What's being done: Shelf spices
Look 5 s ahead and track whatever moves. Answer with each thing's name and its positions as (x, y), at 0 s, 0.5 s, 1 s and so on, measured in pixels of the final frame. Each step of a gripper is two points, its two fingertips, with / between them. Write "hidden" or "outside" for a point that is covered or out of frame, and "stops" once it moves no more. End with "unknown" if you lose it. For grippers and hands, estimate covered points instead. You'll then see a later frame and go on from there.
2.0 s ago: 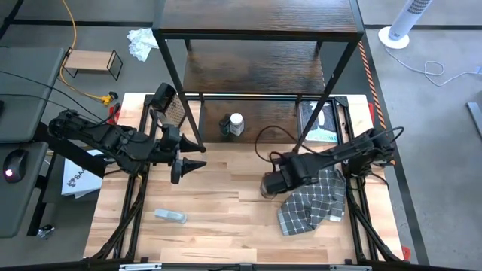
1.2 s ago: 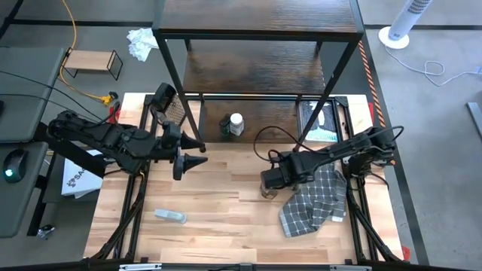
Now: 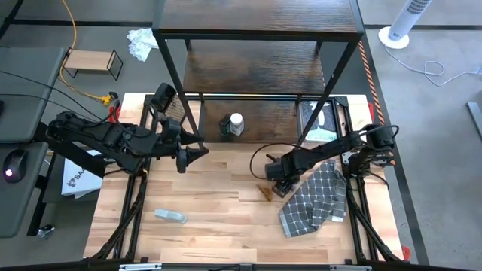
spice jar with tan lid: (285, 185) (269, 177) (253, 168) (247, 171) (248, 182) (248, 183) (248, 177) (248, 171) (244, 174) (240, 178) (237, 176)
orange spice packet: (265, 193) (260, 196) (256, 199) stops
robot's left gripper: (204, 138)/(209, 150) (208, 142)/(210, 154) (217, 140)/(216, 161) (237, 155)/(231, 173) (246, 165)/(238, 182) (245, 165)/(238, 183) (213, 144)/(213, 165) (209, 154)/(203, 176) (225, 149)/(216, 175) (231, 155)/(222, 180) (228, 166)/(217, 190)
robot's right gripper: (282, 188)/(292, 177) (281, 184)/(288, 174) (255, 180)/(260, 168) (248, 186)/(250, 175) (251, 199)/(251, 188) (252, 202)/(251, 191) (252, 195)/(251, 182) (249, 188)/(248, 175) (247, 189)/(246, 177) (241, 198)/(240, 187) (239, 193)/(239, 182)

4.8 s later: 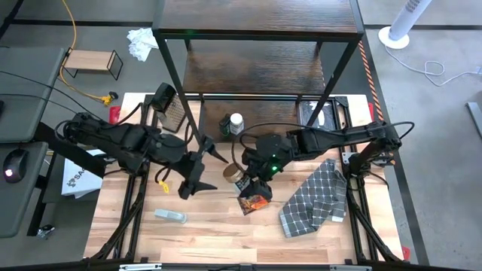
spice jar with tan lid: (238, 178) (236, 172) (236, 171) (236, 172) (237, 172) (239, 174) (239, 175) (236, 174) (233, 173) (221, 167) (236, 152)
robot's left gripper: (228, 163)/(217, 187) (230, 164)/(220, 189) (226, 168)/(218, 194) (220, 163)/(214, 189) (228, 149)/(220, 173) (236, 156)/(226, 180) (240, 165)/(227, 187) (243, 167)/(233, 187) (234, 166)/(226, 183) (217, 156)/(214, 173) (233, 142)/(233, 158)
robot's right gripper: (240, 195)/(240, 183) (237, 189)/(237, 178) (237, 185)/(237, 174) (238, 185)/(238, 174) (241, 188)/(239, 177) (243, 189)/(241, 178) (244, 190)/(242, 179) (244, 191)/(242, 179) (242, 190)/(241, 178) (244, 179)/(244, 165) (244, 163)/(247, 146)

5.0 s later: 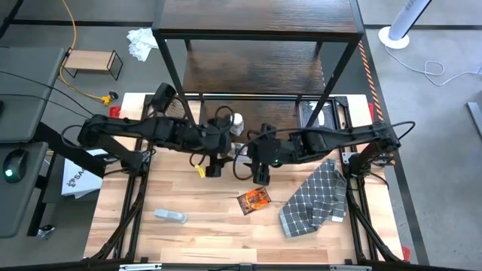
spice jar with tan lid: (236, 152) (240, 152) (236, 150) (235, 150) (242, 149) (246, 149) (245, 148) (249, 147) (253, 146) (267, 125) (261, 126)
robot's left gripper: (233, 142)/(233, 158) (241, 143)/(239, 159) (233, 141)/(232, 157) (231, 141)/(230, 157) (240, 142)/(237, 158) (247, 141)/(244, 158) (244, 142)/(241, 159) (229, 134)/(226, 157) (192, 110)/(198, 130) (180, 102)/(186, 124) (174, 100)/(179, 124)
robot's right gripper: (244, 163)/(247, 146) (244, 161)/(247, 145) (239, 161)/(243, 146) (238, 165)/(245, 145) (239, 160)/(245, 139) (240, 162)/(246, 141) (240, 155)/(245, 140) (248, 157)/(253, 142) (246, 158)/(258, 150) (258, 123)/(270, 122) (252, 122)/(265, 121)

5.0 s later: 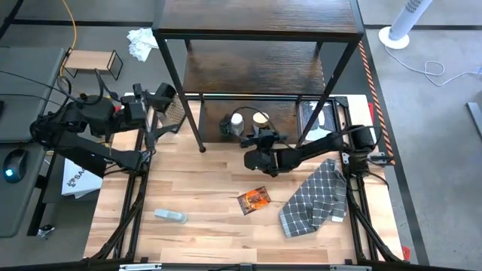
orange spice packet: (254, 200) (254, 200) (254, 200) (254, 200) (254, 200) (254, 200) (254, 200) (254, 200) (253, 202) (251, 193) (244, 166)
robot's left gripper: (174, 100)/(179, 124) (173, 101)/(178, 125) (172, 99)/(177, 123) (166, 94)/(173, 117) (177, 112)/(179, 134) (220, 177)/(220, 196) (217, 190)/(223, 204) (212, 192)/(219, 206) (215, 203)/(223, 217) (206, 181)/(216, 193) (187, 159)/(191, 165)
robot's right gripper: (252, 122)/(265, 121) (253, 119)/(266, 119) (246, 123)/(263, 120) (248, 121)/(266, 115) (243, 144)/(257, 132) (269, 204)/(277, 187) (261, 197)/(271, 188) (260, 197)/(270, 190) (261, 196)/(265, 193) (262, 198)/(262, 198) (261, 159)/(261, 159)

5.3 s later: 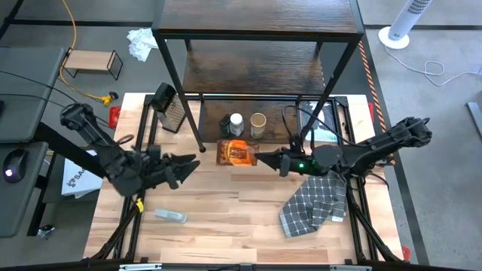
orange spice packet: (237, 153) (230, 160) (230, 155) (222, 161) (211, 170) (238, 163) (269, 153) (267, 161) (261, 159) (264, 163) (265, 169)
robot's left gripper: (195, 156)/(199, 161) (220, 153)/(222, 161) (219, 154)/(220, 161) (219, 158)/(219, 158) (206, 169)/(206, 169) (217, 175)/(217, 175) (257, 146)/(257, 146) (261, 158)/(261, 158) (253, 158)/(253, 158) (251, 167)/(251, 167) (251, 165)/(251, 165)
robot's right gripper: (256, 154)/(256, 154) (248, 159)/(248, 159) (248, 154)/(248, 154) (249, 151)/(249, 151) (251, 165)/(252, 157) (261, 168)/(264, 154) (283, 148)/(290, 135) (285, 159)/(291, 146) (269, 168)/(274, 154) (264, 174)/(268, 159) (257, 169)/(260, 158)

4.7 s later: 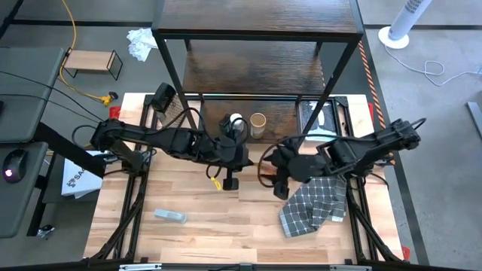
orange spice packet: (265, 167) (265, 170) (276, 166) (276, 140) (274, 128) (275, 128) (277, 129) (278, 131) stops
robot's left gripper: (252, 164)/(252, 164) (249, 165)/(249, 165) (234, 157)/(234, 165) (207, 158)/(210, 168) (198, 152)/(199, 163) (193, 151)/(195, 162) (193, 149)/(195, 159) (193, 149)/(195, 159) (191, 148)/(193, 158) (184, 136)/(185, 146) (184, 142)/(184, 142)
robot's right gripper: (260, 175)/(263, 160) (258, 168)/(258, 167) (271, 166)/(271, 166) (277, 143)/(277, 143) (275, 125)/(275, 125) (278, 125)/(278, 125) (279, 126)/(279, 126) (275, 126)/(281, 125) (270, 127)/(280, 125) (277, 116)/(288, 113) (263, 154)/(263, 154)

